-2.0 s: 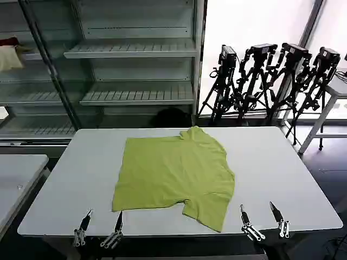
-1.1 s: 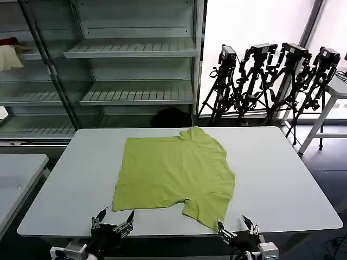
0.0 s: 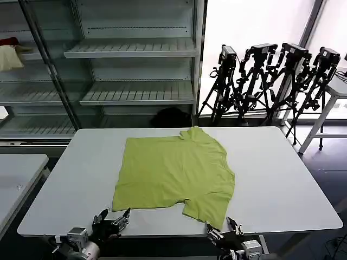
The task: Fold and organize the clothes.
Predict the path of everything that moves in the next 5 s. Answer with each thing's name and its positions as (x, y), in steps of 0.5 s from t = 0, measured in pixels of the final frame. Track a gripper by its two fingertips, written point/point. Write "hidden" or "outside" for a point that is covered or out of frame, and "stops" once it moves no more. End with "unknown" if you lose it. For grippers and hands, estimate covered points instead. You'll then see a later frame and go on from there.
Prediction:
green T-shirt: (177, 174) (177, 174) (177, 171) (178, 167) (178, 164) (177, 160) stops
robot's left gripper: (120, 207)/(122, 207) (121, 207)/(121, 207) (120, 199)/(120, 199) (123, 188)/(123, 188) (121, 170)/(121, 170) (122, 165)/(122, 165) (119, 165)/(119, 165) (118, 170)/(118, 170) (123, 167)/(123, 167) (119, 164)/(128, 165) (111, 165)/(130, 167)
robot's right gripper: (212, 218)/(218, 216) (215, 215)/(215, 215) (221, 198)/(221, 198) (220, 181)/(220, 181) (215, 173)/(215, 173) (210, 161)/(210, 161) (209, 157)/(209, 157) (215, 165)/(215, 165) (220, 167)/(220, 167) (212, 161)/(229, 154) (217, 162)/(234, 155)

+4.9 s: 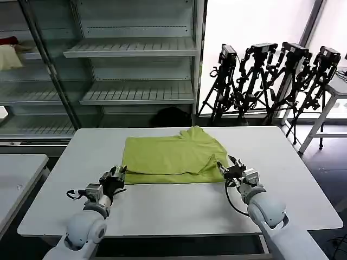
green T-shirt: (176, 159) (176, 159) (176, 159) (176, 159) (176, 159) (176, 160) (176, 161) (175, 171) (172, 184) (173, 194) (174, 197)
robot's left gripper: (113, 164)/(131, 166) (111, 177)/(130, 178) (114, 179)/(132, 179) (125, 180)/(126, 180) (125, 179)/(125, 179) (124, 178)/(124, 178) (121, 180)/(121, 180) (117, 192)/(117, 192) (109, 207)/(109, 207) (104, 224)/(104, 224) (92, 227)/(116, 227)
robot's right gripper: (215, 160)/(232, 153) (222, 169)/(240, 163) (224, 172)/(233, 170) (224, 173)/(230, 171) (228, 173)/(228, 173) (228, 170)/(228, 170) (227, 173)/(227, 173) (226, 185)/(226, 185) (229, 203)/(229, 203) (236, 215)/(236, 215) (227, 223)/(246, 216)

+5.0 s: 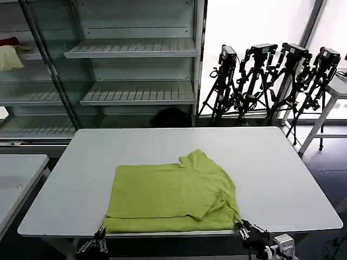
robot's left gripper: (92, 227)/(116, 227) (89, 225)/(114, 225) (90, 205)/(116, 207) (112, 180)/(133, 183) (111, 168)/(129, 171) (113, 165)/(130, 167) (113, 164)/(129, 166) (122, 166)/(123, 166) (123, 166)/(123, 166) (125, 164)/(125, 164) (122, 165)/(122, 165)
robot's right gripper: (227, 223)/(246, 216) (236, 221)/(256, 214) (239, 189)/(260, 183) (222, 157)/(239, 151) (200, 153)/(215, 147) (193, 152)/(207, 147) (190, 153)/(202, 149) (190, 157)/(201, 153) (195, 153)/(195, 153) (195, 147)/(195, 147) (200, 149)/(200, 149)

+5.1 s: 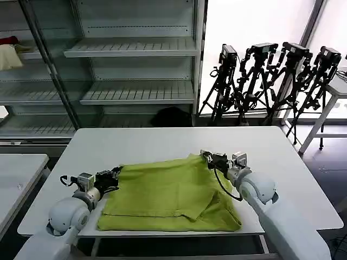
green T-shirt: (170, 196) (171, 200) (171, 205) (171, 208) stops
robot's left gripper: (122, 166)/(122, 166) (123, 171)/(123, 171) (124, 184)/(124, 184) (120, 190)/(120, 190) (116, 189)/(117, 189) (115, 194)/(117, 194) (104, 192)/(123, 199) (101, 188)/(121, 196) (100, 189)/(122, 193) (99, 200)/(121, 199) (110, 206)/(115, 205)
robot's right gripper: (201, 150)/(201, 150) (206, 162)/(206, 162) (208, 176)/(208, 176) (209, 185)/(209, 185) (209, 186)/(209, 186) (210, 192)/(210, 192) (204, 202)/(221, 192) (220, 192)/(240, 184) (242, 178)/(265, 173) (247, 176)/(271, 172) (250, 175)/(273, 172)

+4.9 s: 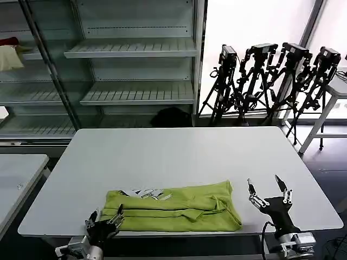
green T-shirt: (171, 209) (171, 209) (173, 209) (153, 208) (120, 204) (117, 203) (124, 204) (127, 205) stops
robot's left gripper: (102, 206)/(120, 203) (115, 208)/(115, 207) (118, 209)/(118, 209) (96, 197)/(96, 197) (45, 177)/(45, 177) (96, 181)/(96, 181) (128, 188)/(128, 188) (142, 192)/(143, 192) (138, 189)/(158, 195) (144, 187)/(165, 194) (120, 184)/(141, 189)
robot's right gripper: (250, 176)/(273, 172) (250, 176)/(273, 172) (248, 175)/(271, 171) (247, 172)/(271, 169) (247, 171)/(270, 167) (248, 171)/(272, 167) (245, 171)/(268, 168) (243, 171)/(267, 168) (241, 171)/(264, 168) stops

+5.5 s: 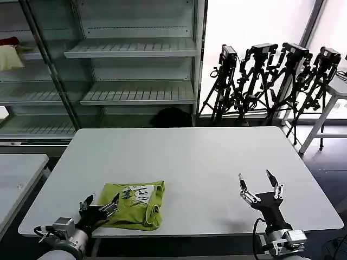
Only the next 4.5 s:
green T-shirt: (129, 206) (129, 206) (129, 206) (132, 206) (122, 201) (83, 185) (62, 171) (98, 178) (130, 185) (139, 190)
robot's left gripper: (98, 192)/(118, 192) (95, 196)/(114, 195) (107, 198)/(109, 198) (113, 201)/(113, 201) (107, 194)/(107, 194) (55, 165)/(55, 165) (78, 162)/(78, 162) (131, 173)/(132, 174) (133, 157)/(151, 168) (116, 143)/(138, 152)
robot's right gripper: (241, 171)/(264, 167) (240, 172)/(264, 168) (240, 172)/(263, 168) (239, 172)/(262, 168) (239, 171)/(262, 167) (237, 169)/(260, 166) (238, 170)/(261, 166) (235, 170)/(258, 166) (233, 170)/(256, 166) (221, 171)/(243, 165)

